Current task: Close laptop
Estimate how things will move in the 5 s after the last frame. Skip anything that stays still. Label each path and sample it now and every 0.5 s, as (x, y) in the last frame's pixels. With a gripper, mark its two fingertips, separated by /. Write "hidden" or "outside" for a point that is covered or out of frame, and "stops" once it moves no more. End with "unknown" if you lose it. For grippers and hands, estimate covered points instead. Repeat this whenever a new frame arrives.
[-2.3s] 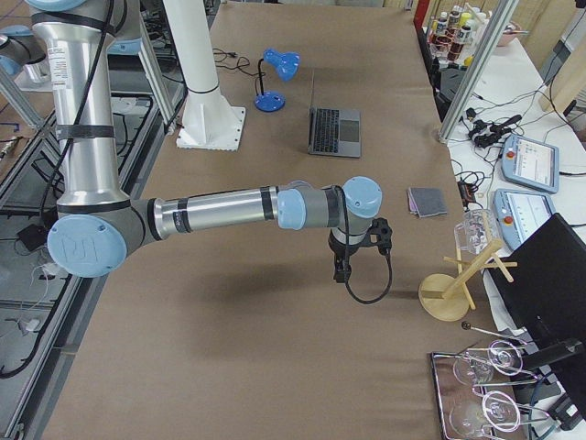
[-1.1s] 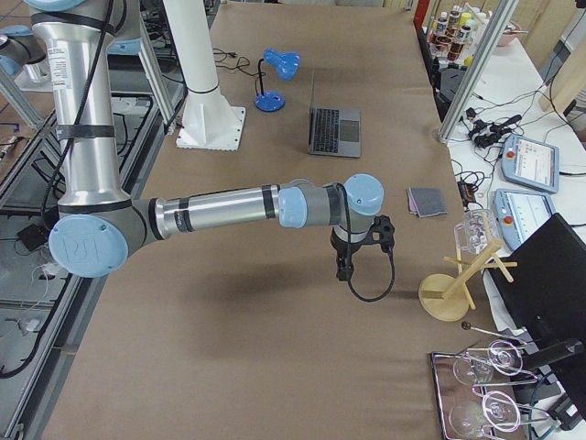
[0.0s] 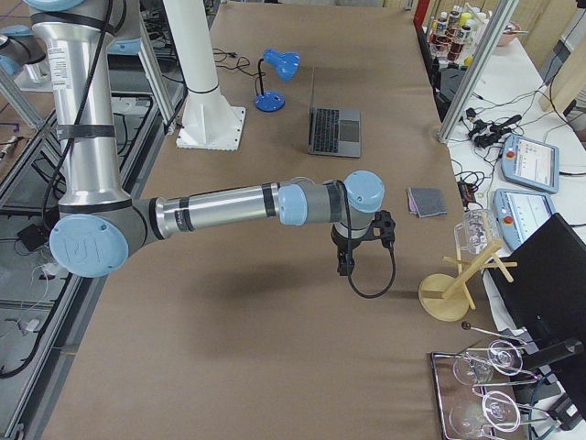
robot's left gripper: outside/(338, 2) outside/(338, 2) (350, 3)/(350, 9) (352, 37)/(355, 41) (339, 63)/(339, 63) (323, 71)/(323, 71) (312, 67)/(312, 67) (307, 70)/(307, 70) (304, 71)/(304, 71) (299, 74)/(299, 74) (298, 75)/(298, 75)
robot's right gripper: (338, 240)/(341, 270) (339, 229)/(342, 259) (352, 202)/(357, 230) (355, 181)/(357, 199) (339, 176)/(339, 176) (314, 175)/(314, 175) (299, 164)/(299, 164) (293, 144)/(293, 144) (288, 125)/(288, 125) (287, 122)/(287, 122) (292, 119)/(292, 119)

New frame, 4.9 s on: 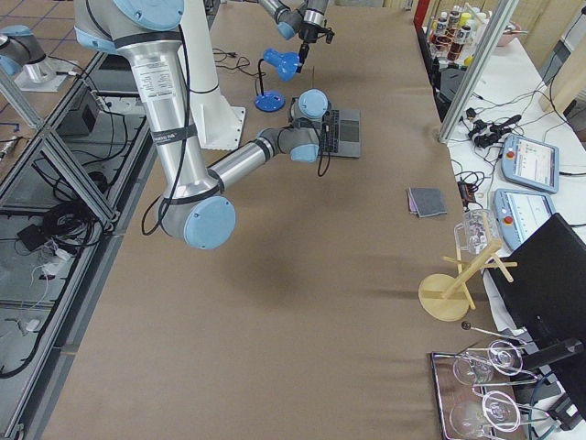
robot's left gripper: (298, 75)/(298, 75) (298, 75)/(298, 75) (303, 77)/(303, 77) (312, 75)/(312, 75) (318, 76)/(318, 76) (321, 76)/(321, 76) (323, 78)/(323, 78) (324, 78)/(324, 78) stops
robot's right gripper: (291, 120)/(291, 120) (298, 116)/(298, 116) (304, 119)/(304, 119) (312, 120)/(312, 120) (321, 121)/(321, 121) (328, 120)/(328, 120) (315, 112)/(315, 112) (300, 105)/(300, 105) (308, 104)/(308, 104) (317, 113)/(317, 113) (324, 117)/(324, 117)

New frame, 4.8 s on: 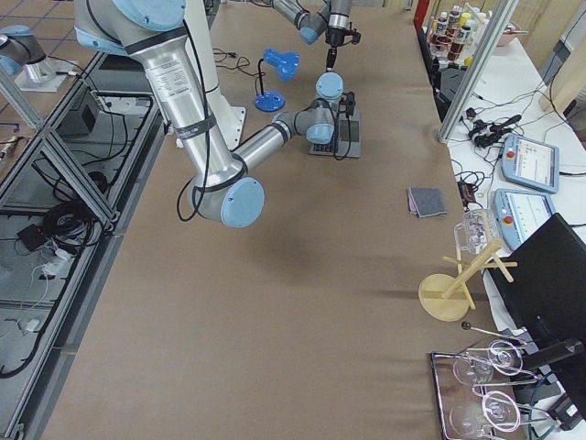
robot's left gripper: (327, 80)/(327, 80) (330, 82)/(330, 82) (334, 84)/(334, 84) (341, 90)/(341, 90) (348, 98)/(348, 98) (352, 103)/(352, 103) (352, 107)/(352, 107) (351, 111)/(351, 111) (350, 115)/(350, 115) (351, 114)/(351, 114) (361, 93)/(361, 93)
robot's right gripper: (321, 116)/(321, 116) (328, 119)/(328, 119) (336, 123)/(336, 123) (340, 124)/(340, 124) (343, 126)/(343, 126) (347, 130)/(347, 130) (349, 138)/(349, 138) (346, 142)/(346, 142) (345, 143)/(345, 143) (347, 140)/(347, 140) (364, 132)/(364, 132)

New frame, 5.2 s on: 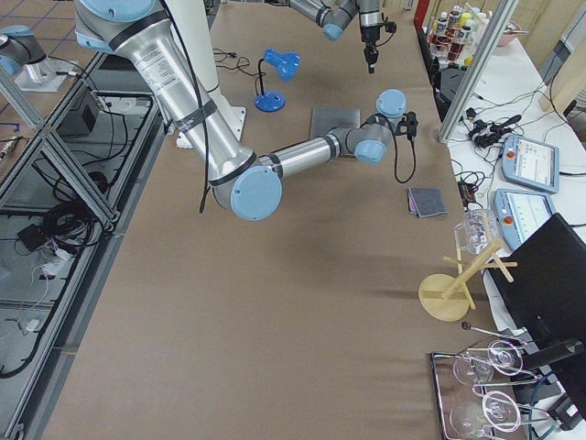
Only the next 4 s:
robot's left gripper: (369, 79)/(369, 79) (380, 44)/(381, 46) (371, 11)/(373, 18) outside/(353, 3) outside stops
robot's right gripper: (375, 140)/(375, 140) (395, 174)/(395, 179) (408, 208)/(414, 232) (389, 242)/(400, 269) (330, 234)/(337, 262) (316, 236)/(319, 267) (326, 245)/(327, 277) (327, 251)/(327, 284) (328, 267)/(331, 300)

